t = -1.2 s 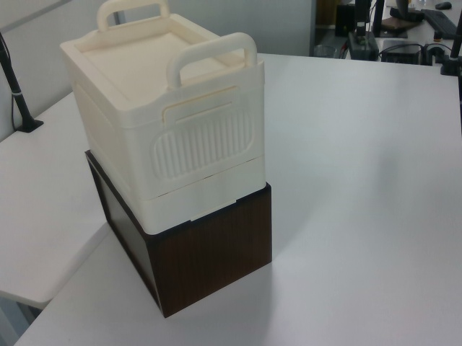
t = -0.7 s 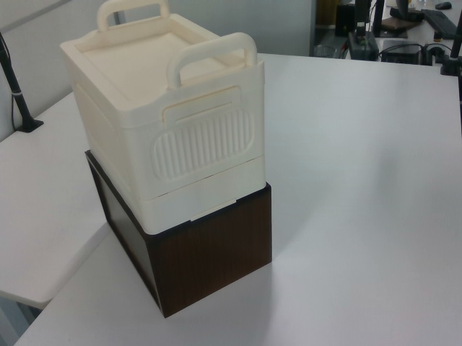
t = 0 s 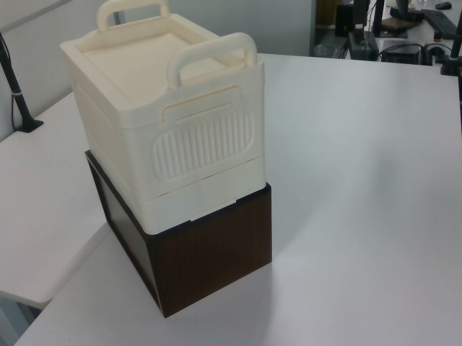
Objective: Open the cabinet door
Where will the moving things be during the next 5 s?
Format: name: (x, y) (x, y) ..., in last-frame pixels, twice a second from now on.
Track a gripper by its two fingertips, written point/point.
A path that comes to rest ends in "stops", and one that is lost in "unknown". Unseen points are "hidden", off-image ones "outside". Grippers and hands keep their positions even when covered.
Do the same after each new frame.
gripper: (364, 27)/(361, 39) (329, 47)/(334, 59) (285, 67)/(298, 85) (266, 88)/(284, 108) (254, 104)/(273, 124) (250, 108)/(266, 123) (253, 116)/(258, 121) (253, 116)/(257, 120) (270, 110)/(274, 114) (295, 72)/(312, 83) (282, 45)/(304, 59)

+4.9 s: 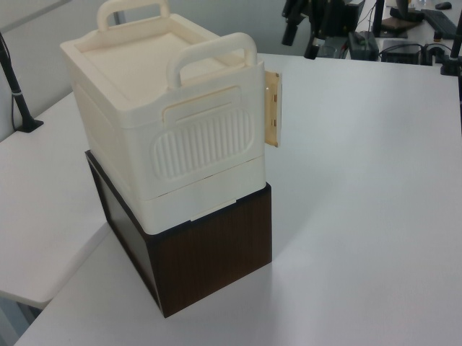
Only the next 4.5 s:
cream plastic cabinet door: (239, 91) (239, 91) (239, 91) (243, 86) (251, 73) (245, 65) (241, 62) stops
gripper: (287, 46)/(308, 59) (267, 54)/(293, 71) (262, 76)/(288, 94) (263, 83)/(286, 100) (282, 64)/(296, 78) (293, 51)/(297, 66) (296, 40)/(296, 54) (280, 39)/(279, 54) (303, 46)/(301, 61) (335, 41)/(328, 56)

